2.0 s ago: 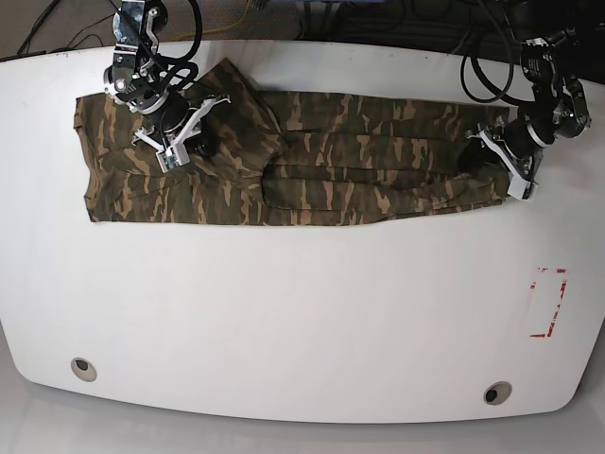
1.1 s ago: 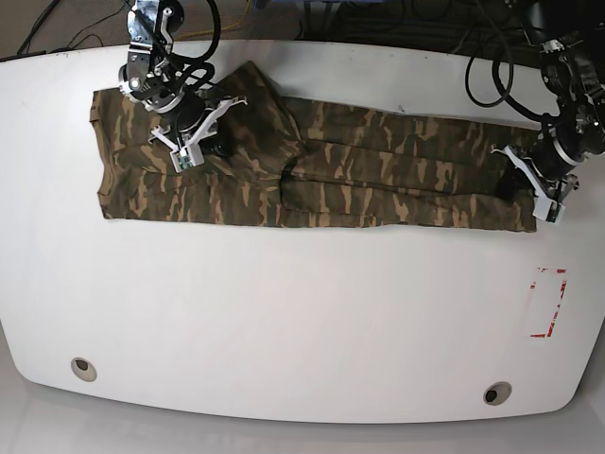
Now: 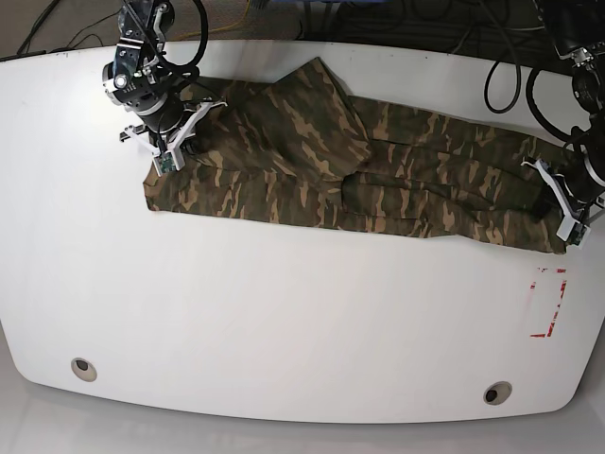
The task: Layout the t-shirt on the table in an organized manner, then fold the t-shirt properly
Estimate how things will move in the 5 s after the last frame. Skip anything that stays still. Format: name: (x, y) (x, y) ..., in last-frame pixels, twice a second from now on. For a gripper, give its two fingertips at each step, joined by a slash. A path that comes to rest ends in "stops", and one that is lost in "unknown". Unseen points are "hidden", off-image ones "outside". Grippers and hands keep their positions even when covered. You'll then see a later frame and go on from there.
camouflage t-shirt: (350, 166) (336, 166) (314, 163) (302, 162) (298, 163) (298, 164) (297, 164) (296, 164) (301, 164) (315, 167) (320, 167)
robot's left gripper: (537, 222)/(534, 221) (491, 223)/(488, 221) (426, 228)/(424, 226) (396, 225)/(393, 223) (361, 205)/(358, 203) (350, 197)/(347, 195) (341, 209)/(338, 207) (327, 202)/(323, 200) (318, 186)/(312, 183) (318, 185)/(287, 166) (294, 188)/(265, 162)
robot's right gripper: (197, 154)/(197, 154) (196, 156)/(196, 156) (198, 156)/(198, 157) (199, 157)/(199, 157) (202, 157)/(202, 157) (202, 158)/(202, 158) (202, 158)/(202, 158) (202, 158)/(202, 158) (207, 158)/(207, 158) (226, 157)/(225, 157) (228, 160)/(227, 160)

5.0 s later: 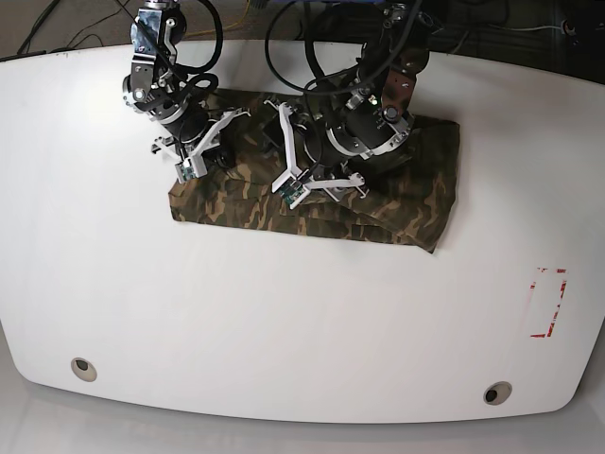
robot's left gripper: (294, 188)/(265, 162) (376, 236)/(344, 214) (394, 215)/(381, 206) (389, 198)/(387, 196) (385, 169)/(383, 168) (329, 145)/(327, 143) (361, 195)/(359, 193) (365, 220)/(363, 218) (357, 197)/(355, 195) (360, 180)/(358, 178) (361, 201)/(359, 199)

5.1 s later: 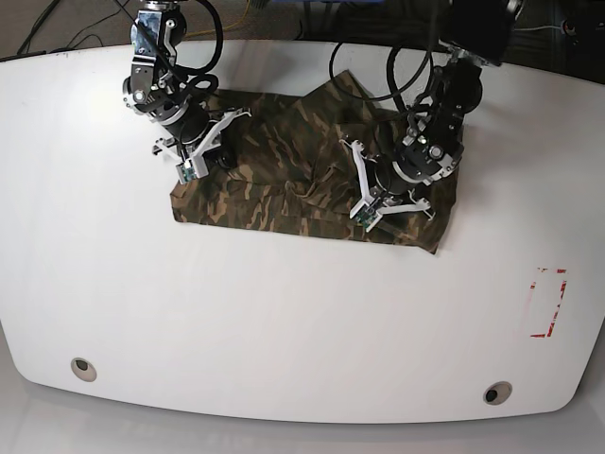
robot's left gripper: (358, 204)/(356, 202) (345, 243)/(343, 241) (355, 258)/(353, 256) (437, 230)/(434, 229) (448, 202)/(446, 201) (441, 191)/(439, 190) (440, 189)/(438, 188) stops
robot's right gripper: (229, 161)/(228, 161) (229, 160)/(228, 160) (229, 160)/(228, 161) (229, 161)/(229, 161) (229, 161)/(229, 161) (227, 160)/(227, 160) (216, 189)/(184, 195) (180, 167)/(147, 157) (179, 167)/(155, 155) (216, 169)/(190, 160) (232, 169)/(210, 161)

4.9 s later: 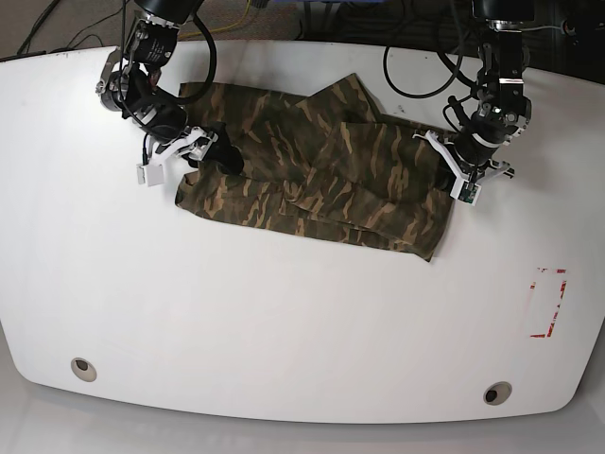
camouflage t-shirt: (315, 168) (316, 168) (322, 171) (335, 175) (347, 174) (357, 173) stops
robot's left gripper: (440, 186)/(438, 185) (440, 186)/(438, 185) (437, 185)/(434, 184) (428, 185)/(425, 184) (411, 183)/(409, 182) (411, 183)/(409, 182) (410, 183)/(408, 182) (410, 183)/(408, 182) (410, 178)/(408, 177) (425, 188)/(423, 186) (425, 197)/(423, 196)
robot's right gripper: (234, 170)/(209, 162) (231, 155)/(229, 155) (222, 172)/(221, 172) (295, 179)/(293, 180) (360, 188)/(358, 188) (385, 195)/(384, 195) (397, 190)/(380, 200) (411, 219)/(381, 241) (368, 249)/(336, 270) (289, 255)/(289, 255) (270, 225)/(269, 225)

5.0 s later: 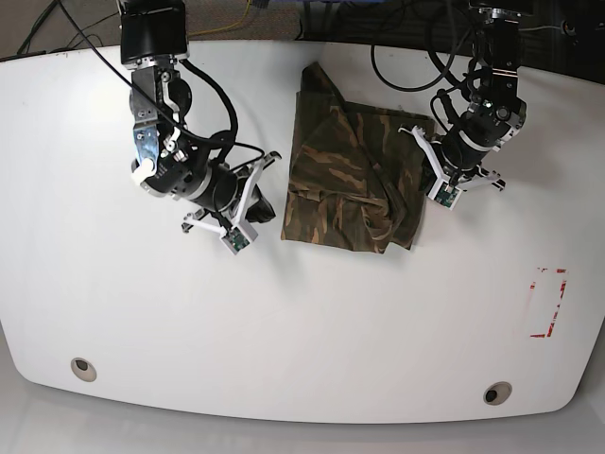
camouflage t-shirt: (356, 170) (356, 170) (359, 170) (362, 169) (363, 168) (359, 167) (356, 166) (357, 166) (380, 172) (389, 173) (382, 174)
robot's left gripper: (425, 197)/(423, 196) (433, 199)/(431, 198) (483, 237)/(480, 236) (506, 250)/(503, 250) (427, 224)/(425, 222) (392, 164)/(390, 162) (399, 142)/(397, 140) (400, 179)/(398, 177) (409, 205)/(407, 203) (397, 168)/(395, 166) (394, 135)/(392, 134)
robot's right gripper: (270, 225)/(269, 225) (282, 197)/(281, 198) (341, 189)/(341, 190) (397, 195)/(397, 195) (339, 234)/(339, 235) (331, 245)/(330, 246) (326, 212)/(326, 212) (305, 185)/(305, 185) (295, 213)/(294, 214) (329, 241)/(328, 242) (348, 226)/(348, 226)

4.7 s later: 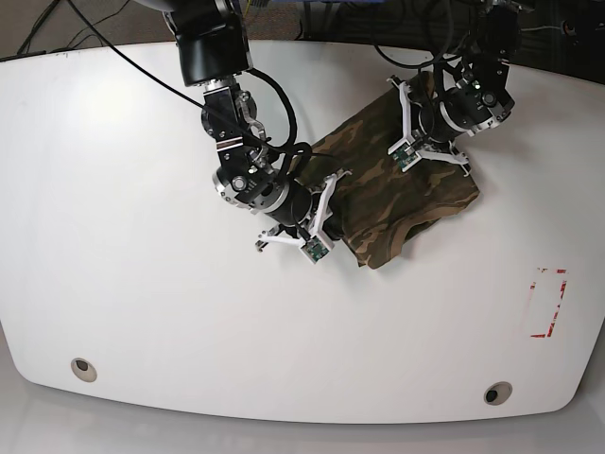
camouflage t-shirt: (389, 172) (377, 175) (365, 178) (360, 178) (364, 175) (364, 175) (364, 175) (364, 175) (368, 176) (394, 183) (469, 177)
robot's left gripper: (394, 149)/(392, 147) (394, 134)/(392, 133) (398, 167)/(396, 165) (398, 169)/(397, 168) (410, 160)/(408, 158) (434, 182)/(432, 180) (407, 225)/(405, 223) (348, 217)/(346, 215) (326, 188)/(324, 187) (363, 197)/(361, 196) (442, 186)/(440, 185)
robot's right gripper: (338, 239)/(338, 239) (343, 216)/(343, 217) (313, 185)/(313, 185) (311, 175)/(311, 175) (291, 195)/(291, 195) (290, 211)/(290, 211) (273, 210)/(273, 210) (253, 188)/(253, 188) (229, 175)/(229, 175) (228, 168)/(227, 168) (230, 162)/(229, 162)

